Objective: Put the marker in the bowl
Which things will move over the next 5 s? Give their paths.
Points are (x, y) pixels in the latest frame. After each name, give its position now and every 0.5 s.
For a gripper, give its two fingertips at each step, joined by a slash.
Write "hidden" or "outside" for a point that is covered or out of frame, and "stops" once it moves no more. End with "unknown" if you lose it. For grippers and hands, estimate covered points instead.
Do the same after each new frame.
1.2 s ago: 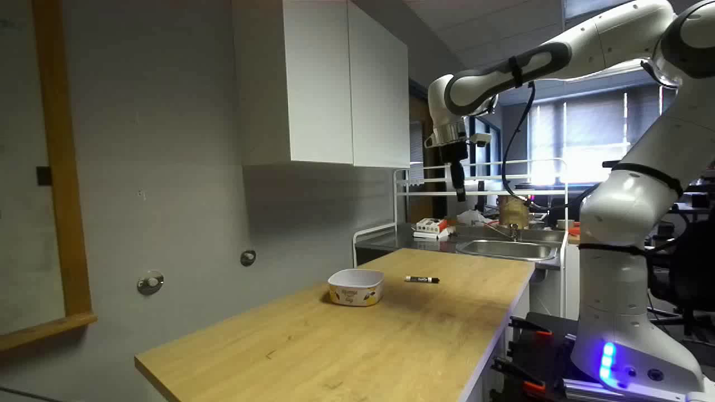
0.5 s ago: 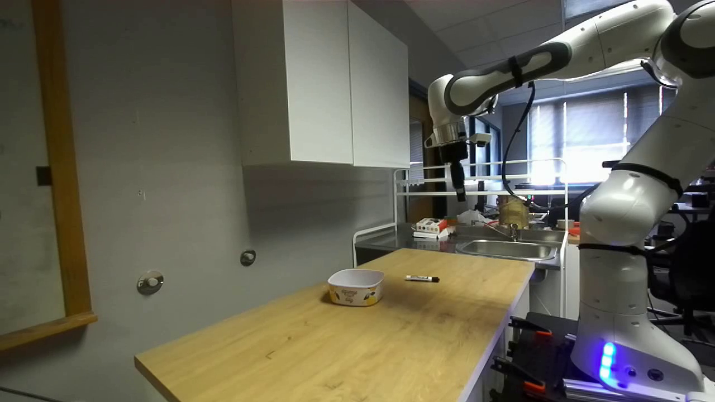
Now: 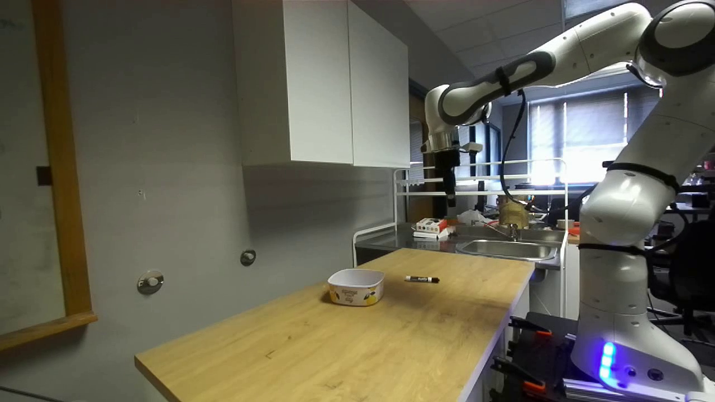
black and white marker: (422, 279) (422, 279) (422, 279) (422, 279) (422, 279) (422, 279) (422, 279) (419, 270) (416, 261) (406, 243) (384, 221)
gripper: (453, 204)/(451, 208) (445, 227)/(445, 228) (431, 242)/(431, 242) (421, 258)/(420, 260) (424, 267)/(421, 270) (422, 272)/(419, 274) (422, 280)/(419, 283) (423, 283)/(422, 284) (423, 276)/(422, 277) (407, 243)/(405, 244) (382, 216)/(378, 217)

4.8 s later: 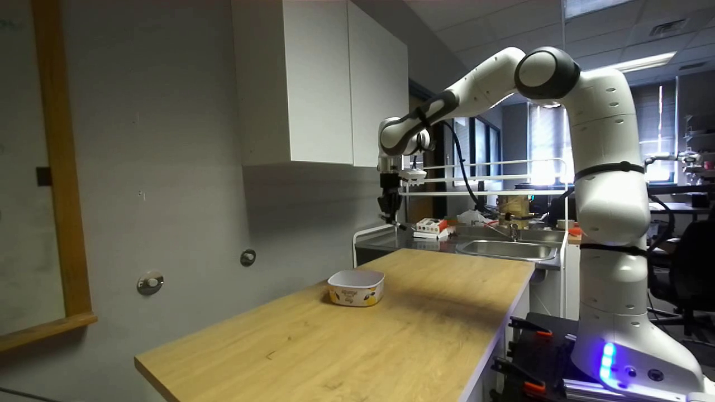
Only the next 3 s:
black and white marker: (392, 222) (373, 221) (364, 245) (368, 253) (371, 261) (372, 280) hidden
gripper: (392, 222)/(389, 223) (371, 219)/(367, 221) (368, 242)/(364, 244) (367, 257)/(363, 259) (370, 259)/(366, 261) (376, 253)/(364, 260) (383, 243)/(365, 254)

